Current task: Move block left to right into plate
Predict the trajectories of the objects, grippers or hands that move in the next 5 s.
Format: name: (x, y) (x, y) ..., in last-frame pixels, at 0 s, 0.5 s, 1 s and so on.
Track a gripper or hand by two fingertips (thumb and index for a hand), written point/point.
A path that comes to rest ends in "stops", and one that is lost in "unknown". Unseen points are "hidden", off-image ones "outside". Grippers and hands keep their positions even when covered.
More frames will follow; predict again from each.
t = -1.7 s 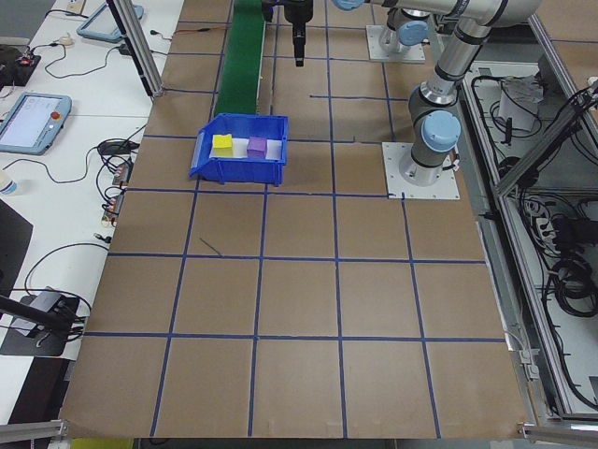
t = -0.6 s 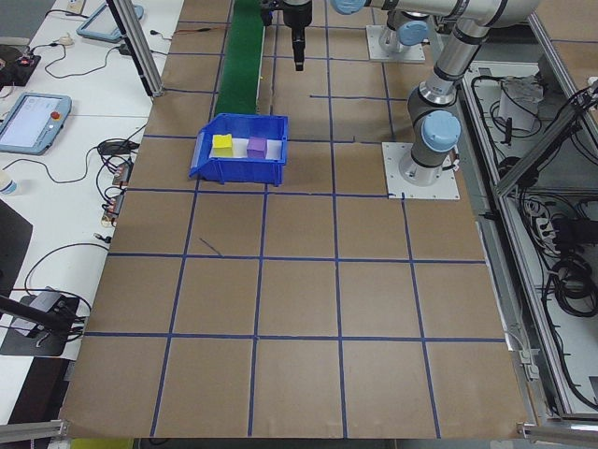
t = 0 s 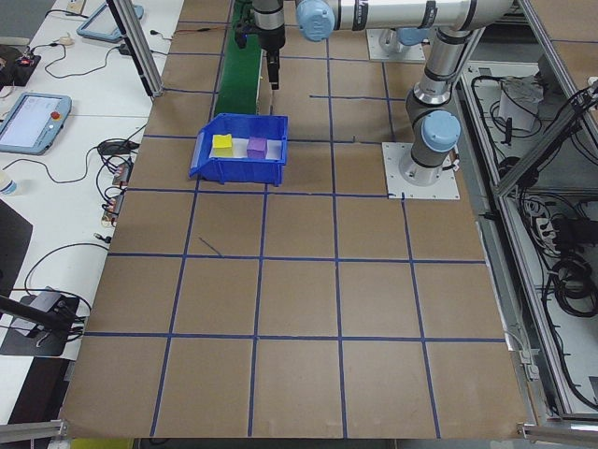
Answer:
purple block: (257, 148) (257, 148) (257, 148) (257, 148) (257, 148) (251, 139) (249, 108) (246, 95) (242, 98) (238, 101) (236, 99)
human hand: outside outside outside (22, 44)/(32, 46) (22, 44)/(32, 46) (22, 44)/(32, 45) (24, 35)/(31, 37) (26, 32)/(31, 35) (26, 34)/(32, 36) stops
robot's left gripper: (276, 87)/(276, 68) (249, 126)/(252, 106) (245, 148)/(248, 129) (254, 153)/(256, 135) (257, 149)/(257, 145) (250, 141)/(250, 138) (249, 106)/(249, 103) (247, 81)/(247, 79) (237, 88)/(238, 85) (235, 99)/(239, 82) (236, 94)/(240, 77)

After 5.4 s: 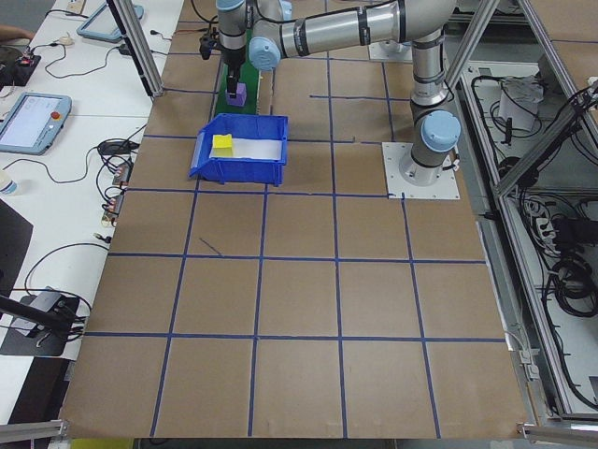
purple block: (236, 94) (236, 88) hidden hidden hidden (239, 68) hidden hidden hidden hidden hidden
yellow block: (222, 146) (222, 146) (222, 146) (222, 146) (222, 146) (225, 139) (234, 113) (242, 89) (244, 82) (240, 89) (240, 90)
robot's left gripper: (233, 96)/(237, 78) (218, 125)/(222, 106) (207, 145)/(210, 126) (216, 154)/(215, 135) (220, 153)/(219, 143) (220, 148)/(220, 142) (229, 123)/(229, 117) (240, 91)/(240, 85) (240, 87)/(241, 82) (235, 92)/(236, 86) (236, 99)/(240, 82)

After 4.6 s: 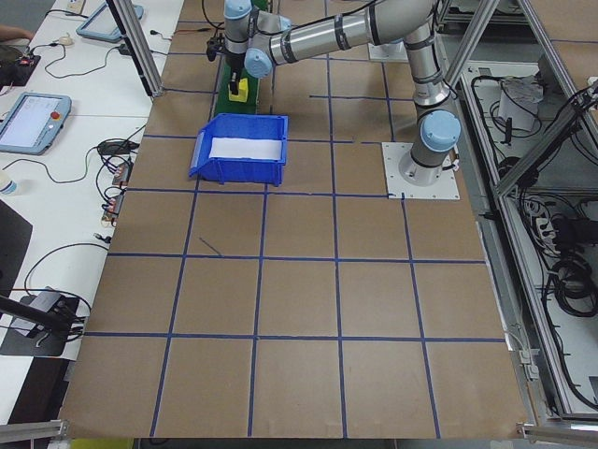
yellow block: (239, 90) (241, 91) (242, 91) (243, 89) (244, 82) (244, 77) (245, 72) (246, 67) (246, 62) (246, 58) (247, 53)
robot's left gripper: (235, 93)/(237, 86) (236, 99)/(240, 83) (234, 97)/(238, 81) (246, 84)/(248, 66) (276, 62)/(277, 44) (282, 62)/(283, 43) (282, 61)/(283, 42) (282, 59)/(283, 40) (283, 59)/(284, 40) (285, 62)/(286, 43) (292, 68)/(292, 50)
robot's right gripper: outside outside (245, 0)/outside (244, 6)/(250, 3) (245, 18)/(251, 14) (245, 20)/(252, 17) (243, 23)/(249, 20) (245, 24)/(247, 22) (249, 8)/(251, 6) outside outside

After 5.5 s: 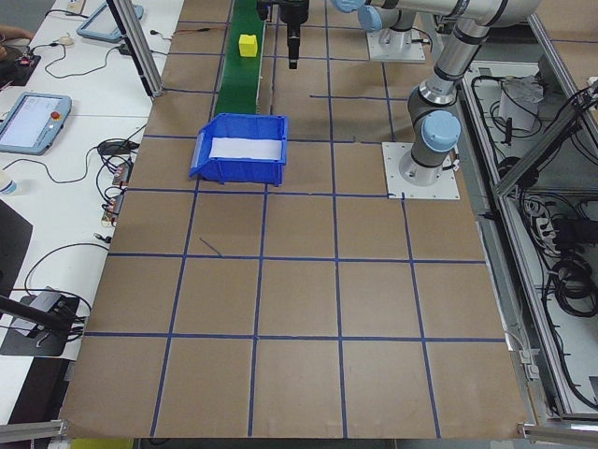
yellow block: (248, 46) (248, 41) (249, 37) (250, 32) (250, 28) (250, 25) (250, 22) hidden hidden hidden hidden
robot's right gripper: outside outside outside outside (252, 2)/outside (249, 15)/(255, 11) (249, 23)/(254, 19) (251, 24)/(253, 22) (255, 3)/outside outside outside

